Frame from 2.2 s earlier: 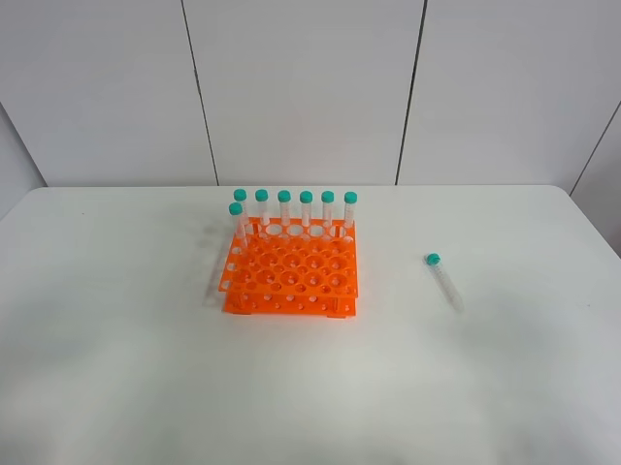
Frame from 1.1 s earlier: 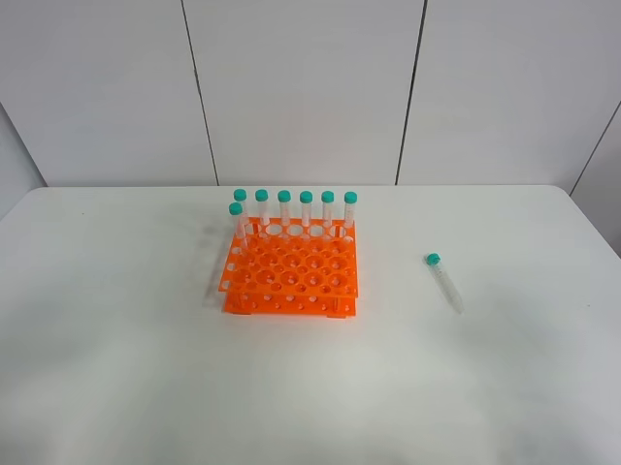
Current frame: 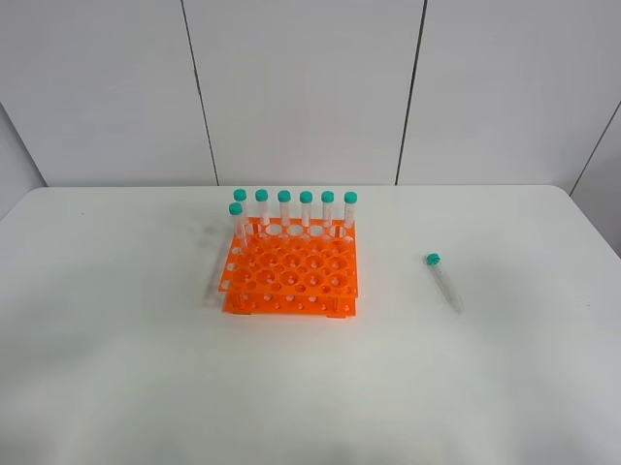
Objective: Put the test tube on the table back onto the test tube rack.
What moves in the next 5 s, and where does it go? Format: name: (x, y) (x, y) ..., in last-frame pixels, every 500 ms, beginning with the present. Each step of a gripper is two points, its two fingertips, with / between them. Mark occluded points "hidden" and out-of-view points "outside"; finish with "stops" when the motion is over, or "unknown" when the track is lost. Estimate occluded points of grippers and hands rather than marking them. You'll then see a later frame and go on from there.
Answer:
clear test tube with teal cap: (445, 282) (445, 282) (445, 282) (445, 282) (445, 282) (445, 282) (445, 282) (445, 282) (446, 281) (447, 273) (449, 238)
right gripper: outside (582, 120)/(618, 123) (492, 167)/(546, 166) (439, 220)/(501, 217) (434, 260)/(493, 254) (432, 276)/(488, 270) (429, 292)/(483, 285) (427, 301)/(479, 293) (440, 300)/(467, 296) (448, 293)/(461, 291) (449, 259)/(461, 256)

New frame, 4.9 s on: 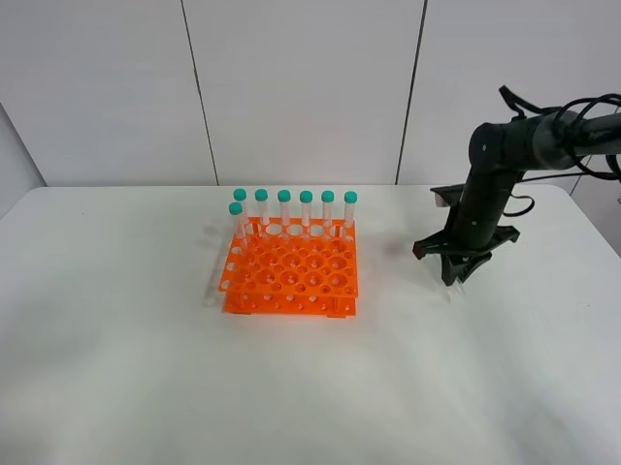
clear test tube with teal cap: (448, 264) (440, 164) (377, 102) (277, 110) (270, 158) (275, 184) (277, 188) stops
left gripper: outside outside outside outside outside outside outside outside (49, 298)/(1, 205) (221, 194)/(150, 144) (236, 151)/(162, 124)
right gripper: (448, 285)/(461, 282) (439, 183)/(449, 180) (376, 124)/(386, 118) (275, 135)/(290, 125) (262, 182)/(282, 172) (266, 208)/(287, 198) (268, 212)/(288, 201) (268, 213)/(288, 203) stops

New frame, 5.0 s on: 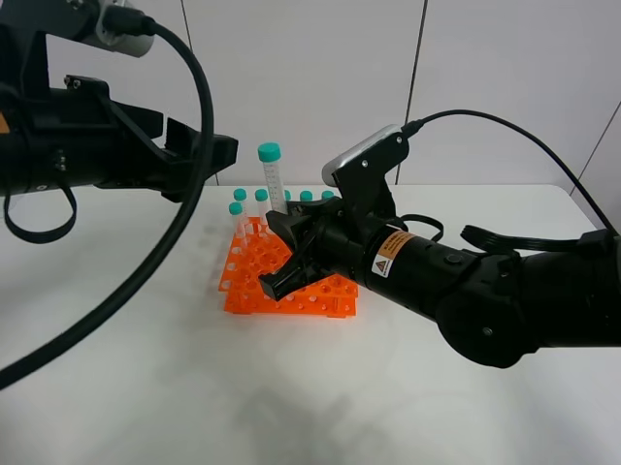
left gripper: (236, 151)/(162, 124) (277, 164)/(212, 132) (312, 178)/(243, 147) (317, 176)/(255, 146) (309, 171)/(264, 150) (302, 166)/(273, 152) (295, 160)/(282, 155) (294, 159)/(283, 154) (295, 157)/(284, 152) stops
right gripper: (269, 217)/(289, 206) (269, 217)/(289, 206) (269, 217)/(289, 206) (269, 217)/(289, 206) (269, 217)/(289, 206) (269, 217)/(289, 206) (269, 217)/(289, 206) (263, 220)/(293, 204) (260, 235)/(309, 205) (286, 260)/(342, 223) (317, 280)/(379, 235)

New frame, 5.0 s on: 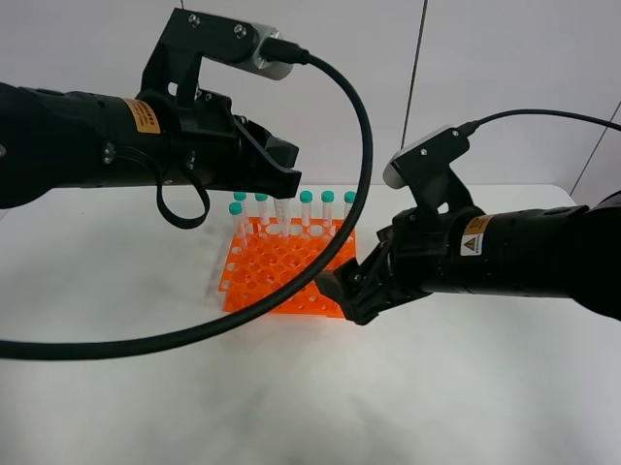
clear test tube with teal cap: (278, 189) (277, 193) (277, 193) (277, 193) (275, 195) (274, 198) (273, 201) (271, 203) stops
left gripper: (296, 154)/(284, 150) (295, 159)/(283, 154) (295, 159)/(283, 154) (295, 159)/(283, 154) (295, 162)/(283, 157) (294, 166)/(282, 160) (293, 169)/(282, 163) stops
right gripper: (317, 280)/(379, 235) (426, 250)/(490, 205) (516, 230)/(572, 199) (562, 226)/(609, 199) (560, 224)/(599, 197) (546, 223)/(579, 194) (554, 211)/(587, 188) (581, 179)/(619, 170) outside outside outside

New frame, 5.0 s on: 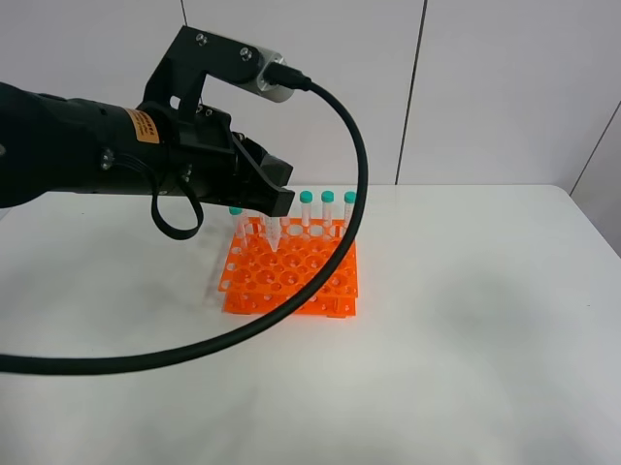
clear test tube with teal cap: (270, 205) (269, 209) (259, 207) (238, 202) (217, 196) (223, 190) (240, 185) (258, 179) (263, 185) (261, 197) (254, 201)
left gripper: (291, 172)/(279, 167) (290, 177)/(278, 171) (278, 176)/(266, 170) (254, 171)/(243, 166) (230, 165)/(219, 161) (233, 160)/(223, 157) (249, 155)/(239, 152) (265, 150)/(255, 147) (270, 156)/(260, 153) (267, 166)/(258, 162) (259, 169)/(250, 165)

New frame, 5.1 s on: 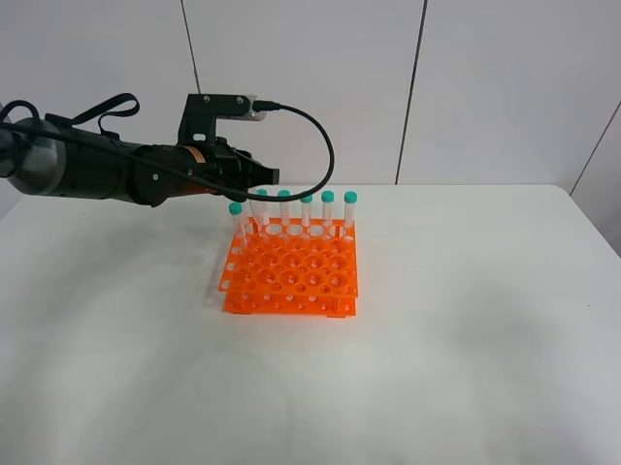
clear test tube with teal cap: (253, 201) (253, 207) (254, 213) (255, 224) (256, 233) (257, 243) (260, 246) stops
left gripper: (258, 170)/(248, 166) (258, 175)/(249, 171) (263, 182)/(253, 178) (266, 192)/(256, 188) (267, 201)/(257, 198) (269, 212)/(259, 208) (271, 214)/(261, 210) (273, 215)/(263, 211) (274, 215)/(264, 211) (277, 215)/(261, 210) (281, 215)/(256, 208)

